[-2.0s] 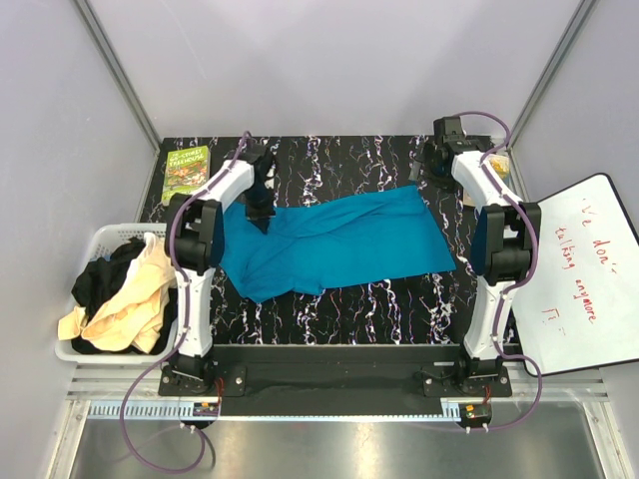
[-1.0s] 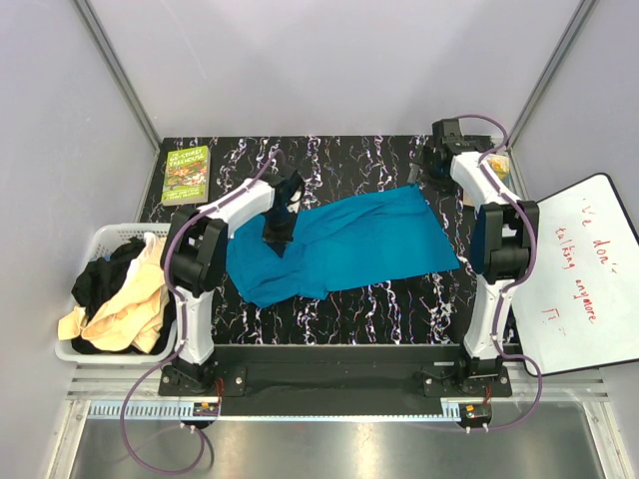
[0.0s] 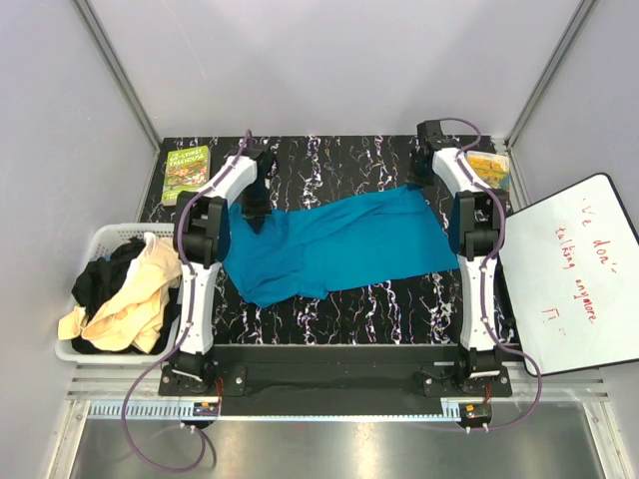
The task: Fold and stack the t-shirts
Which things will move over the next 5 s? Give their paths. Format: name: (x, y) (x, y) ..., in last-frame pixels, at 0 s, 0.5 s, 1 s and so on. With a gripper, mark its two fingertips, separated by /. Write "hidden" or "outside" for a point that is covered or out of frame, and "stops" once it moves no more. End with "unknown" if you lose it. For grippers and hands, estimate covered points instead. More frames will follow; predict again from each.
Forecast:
teal t-shirt: (335, 244) (334, 232) (333, 224) (332, 225) (332, 225) (332, 225) (332, 225) (332, 225) (333, 222) (334, 218) (335, 218)
robot's left gripper: (257, 232)/(257, 232) (249, 216)/(249, 216) (250, 195)/(250, 195) (267, 203)/(268, 203) (267, 207)/(267, 207) (267, 215)/(267, 215) (267, 216)/(268, 216) (280, 248)/(280, 248) (275, 248)/(275, 248) (254, 231)/(279, 229) (246, 267)/(268, 259)
robot's right gripper: (410, 189)/(410, 189) (415, 180)/(415, 180) (418, 181)/(418, 181) (411, 186)/(411, 186) (411, 191)/(411, 191) (417, 175)/(433, 180) (401, 182)/(401, 182) (357, 210)/(357, 210) (356, 203)/(356, 203) (361, 209)/(365, 210) (340, 213)/(347, 213)

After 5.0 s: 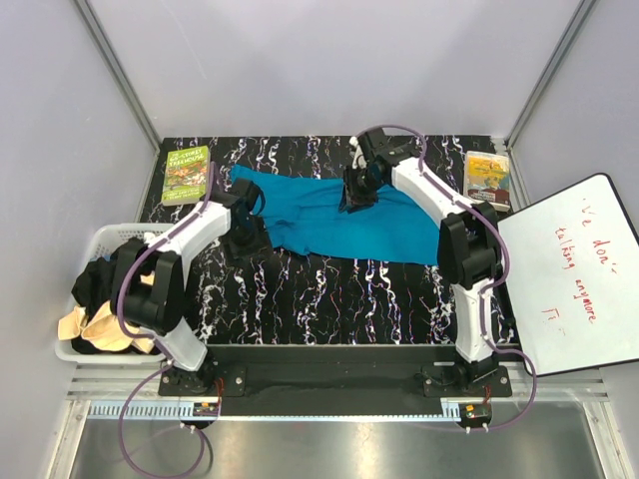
robot's left gripper: (246, 267)/(268, 259) (251, 254)/(266, 246) (260, 232)/(260, 232) (256, 229)/(257, 228) (246, 236)/(274, 223) (245, 237)/(259, 231) (245, 253)/(257, 248) (253, 247)/(253, 247) (249, 236)/(249, 236) (242, 234)/(242, 234) (233, 241)/(233, 241)
robot's right gripper: (341, 211)/(348, 211) (341, 217)/(350, 218) (339, 217)/(349, 217) (337, 221)/(347, 221) (340, 229)/(350, 229) (348, 226)/(358, 227) (370, 223)/(381, 226) (404, 231)/(414, 237) (421, 250)/(437, 261) (426, 260)/(441, 270) (432, 260)/(432, 260)

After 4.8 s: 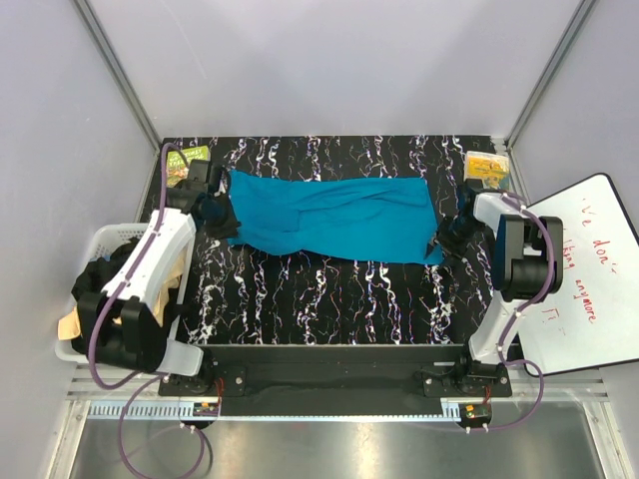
teal t-shirt: (332, 217) (331, 217) (326, 212) (324, 208) stops
robot's left gripper: (236, 234)/(236, 234) (232, 249)/(232, 249) (240, 216)/(240, 215) (241, 192)/(241, 192) (241, 183)/(241, 183) (229, 194)/(252, 177) (253, 201)/(274, 184) (279, 209)/(289, 201) (278, 211)/(288, 202) (276, 218)/(287, 210) (281, 206)/(282, 206)
robot's right gripper: (427, 258)/(439, 266) (431, 258)/(431, 258) (428, 212)/(428, 212) (421, 211)/(421, 211) (413, 196)/(423, 205) (411, 194)/(428, 208) (408, 185)/(426, 199) (408, 188)/(425, 201) (408, 190)/(425, 204) stops

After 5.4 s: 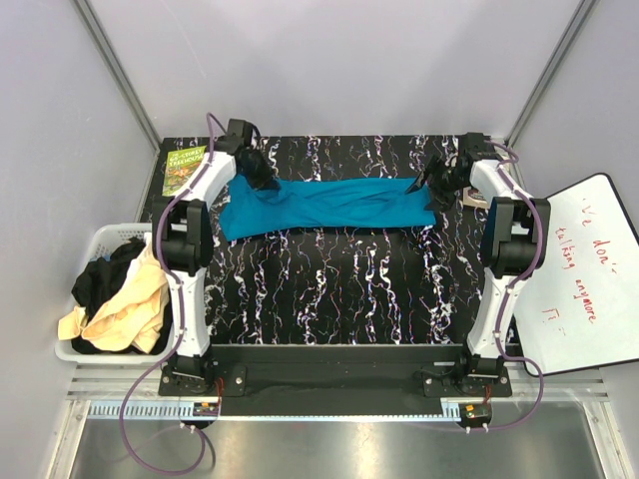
teal t-shirt: (323, 205) (320, 202) (321, 204) (325, 207) (331, 216) (326, 234) (324, 238) (324, 238) (323, 244) (320, 254) (318, 263)
robot's left gripper: (278, 186)/(278, 186) (268, 180)/(287, 160) (265, 186)/(270, 182) (263, 211)/(263, 211) (253, 209)/(253, 209) (258, 192)/(258, 192) (290, 186)/(291, 186) (346, 253)/(346, 253) (346, 278)/(346, 278) (308, 316)/(308, 316) (259, 232)/(259, 232)
robot's right gripper: (407, 193)/(424, 208) (402, 194)/(421, 207) (377, 172)/(377, 172) (399, 194)/(399, 194) (400, 227)/(400, 227) (382, 266)/(382, 266) (352, 198)/(352, 198) (387, 190)/(387, 190) (372, 191)/(372, 191) (327, 196)/(327, 196) (299, 206)/(299, 206)

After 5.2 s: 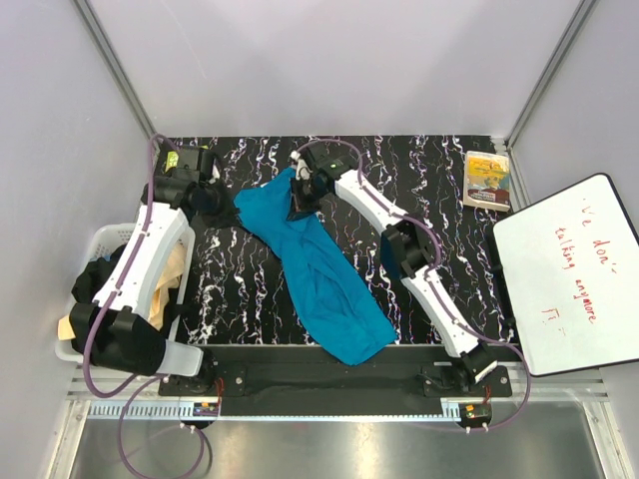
teal t-shirt: (316, 266) (323, 262) (355, 238) (357, 236) stops
robot's left gripper: (241, 222)/(241, 222) (242, 222)/(242, 222) (274, 235)/(274, 235) (303, 242)/(316, 241) (336, 290)/(336, 290) (342, 299)/(342, 299) (287, 242)/(316, 238) (271, 254)/(302, 250) (268, 257)/(300, 253) stops
robot's right gripper: (289, 221)/(289, 221) (305, 219)/(305, 219) (368, 192)/(368, 192) (372, 180)/(386, 181) (376, 202)/(397, 205) (371, 245)/(394, 252) (358, 275)/(375, 281) (345, 248)/(354, 250) (346, 246)/(349, 247) stops

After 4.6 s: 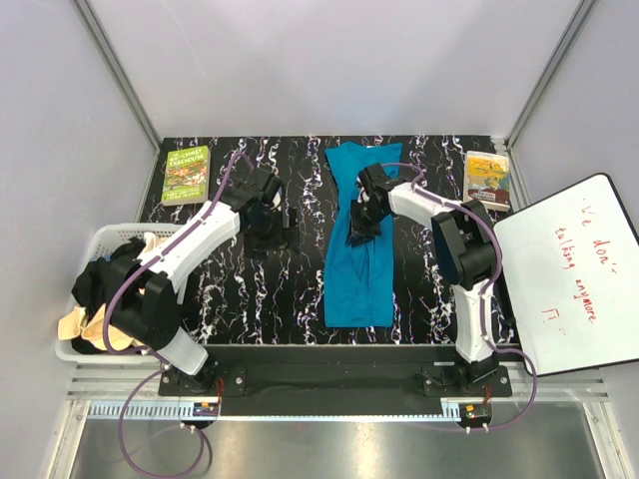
teal t-shirt: (361, 235) (361, 235) (362, 235) (362, 235) (362, 235) (363, 235) (362, 241) (363, 235) (364, 218) (361, 210) (364, 207)
robot's left gripper: (268, 259)/(299, 254) (267, 262)/(299, 257) (268, 263)/(299, 258) (271, 263)/(305, 259) (305, 307)/(327, 301) (334, 319)/(339, 317) (330, 323)/(331, 323) (324, 332)/(324, 332) (346, 255)/(347, 255) (334, 215)/(335, 215) (320, 206)/(345, 196)
robot's right gripper: (348, 244)/(351, 245) (351, 245)/(351, 245) (359, 233)/(359, 233) (363, 253)/(384, 254) (387, 293)/(412, 301) (380, 315)/(394, 323) (388, 323)/(388, 323) (394, 331)/(394, 331) (391, 265)/(391, 265) (393, 212)/(393, 212) (395, 205)/(395, 205)

